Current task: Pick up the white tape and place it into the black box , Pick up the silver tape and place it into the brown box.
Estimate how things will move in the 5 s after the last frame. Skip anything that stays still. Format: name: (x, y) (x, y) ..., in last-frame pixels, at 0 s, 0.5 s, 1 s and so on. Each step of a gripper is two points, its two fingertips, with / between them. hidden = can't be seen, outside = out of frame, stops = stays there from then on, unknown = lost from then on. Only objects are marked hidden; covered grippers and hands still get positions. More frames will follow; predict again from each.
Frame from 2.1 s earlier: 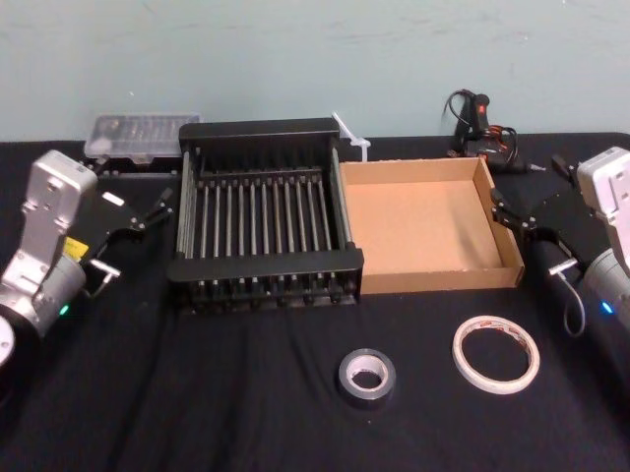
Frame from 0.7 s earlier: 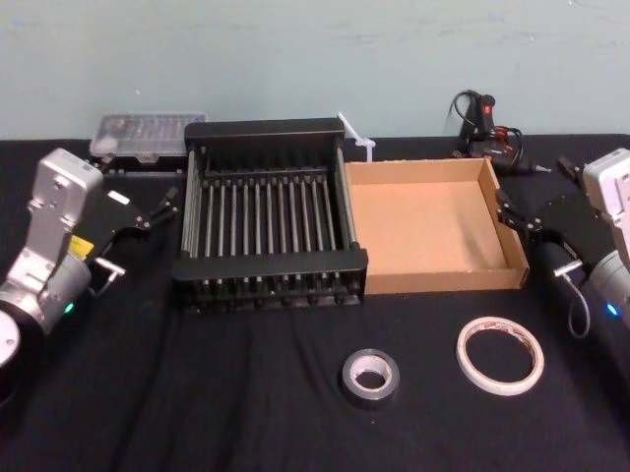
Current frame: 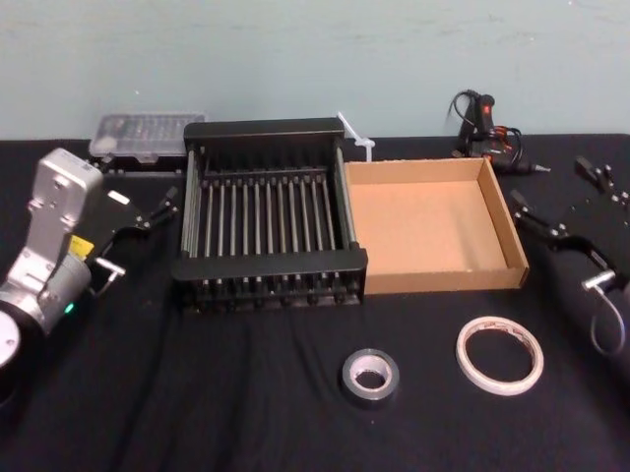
robot's right gripper: (516, 194)/(575, 164) (527, 253)/(585, 221) (521, 307)/(575, 277) (509, 327)/(560, 299) (497, 333)/(546, 306) (493, 336)/(541, 310) (492, 341)/(540, 316) (492, 342)/(539, 317) (492, 342)/(538, 318) (502, 336)/(528, 322) (515, 332)/(520, 329)

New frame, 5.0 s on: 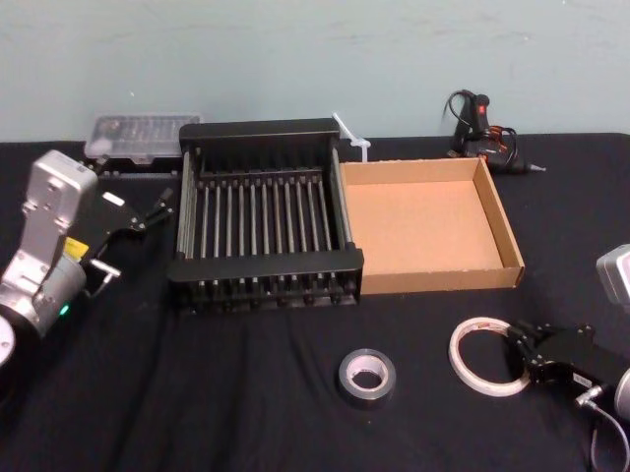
white tape roll: (492, 357) (492, 357) (478, 319) (463, 282) (442, 245) (396, 209) (345, 202) (310, 196) (304, 193) (303, 218) (302, 228)
robot's right gripper: (515, 332)/(520, 329) (515, 332)/(520, 329) (505, 313)/(510, 310) (494, 258)/(499, 254) (462, 212)/(467, 209) (410, 179)/(414, 176) (359, 171)/(363, 167) (322, 165)/(326, 161) (318, 163)/(322, 159) (310, 169)/(327, 152) (301, 179)/(336, 144)

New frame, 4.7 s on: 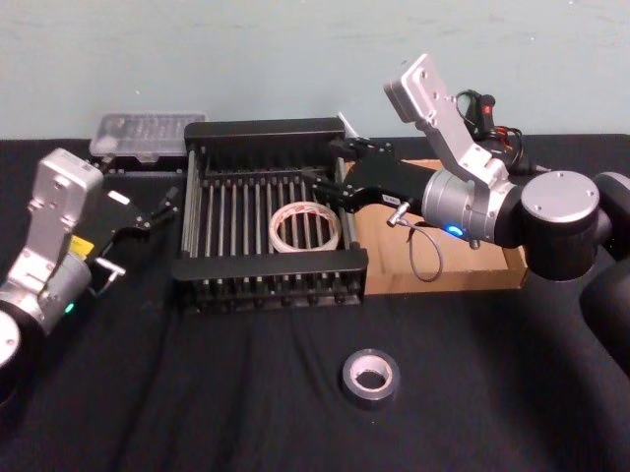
robot's right gripper: (305, 173)/(330, 149) (299, 181)/(338, 142) (301, 180)/(340, 142) (342, 187)/(383, 148) (376, 271)/(415, 226) (375, 347)/(408, 298) (372, 367)/(404, 321) (365, 370)/(397, 326) (361, 368)/(393, 325) stops

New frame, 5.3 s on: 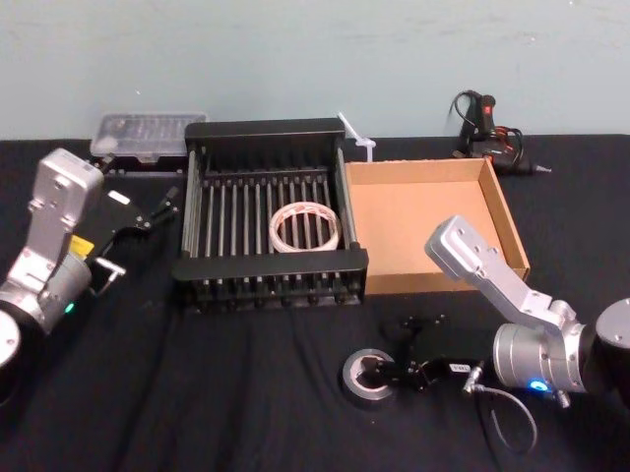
silver tape roll: (368, 379) (373, 372) (383, 354) (395, 326) (427, 269) (436, 233) (437, 227) (436, 233) (435, 240) (434, 248) (434, 248)
robot's right gripper: (364, 362)/(386, 333) (375, 351)/(381, 343) (375, 351)/(381, 343) (393, 311)/(399, 304) (437, 248)/(444, 243) (450, 214)/(458, 210) (450, 212)/(458, 207) (443, 214)/(461, 205) (431, 221)/(471, 200) (458, 192)/(514, 169) (485, 210)/(544, 188)

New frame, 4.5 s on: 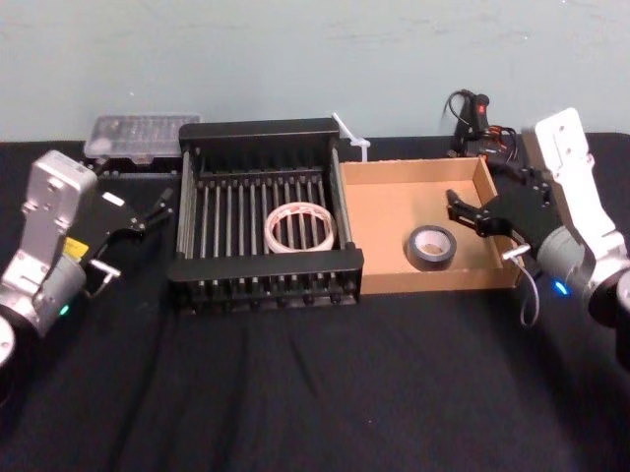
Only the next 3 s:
robot's right gripper: (458, 192)/(514, 169) (485, 210)/(544, 188) stops

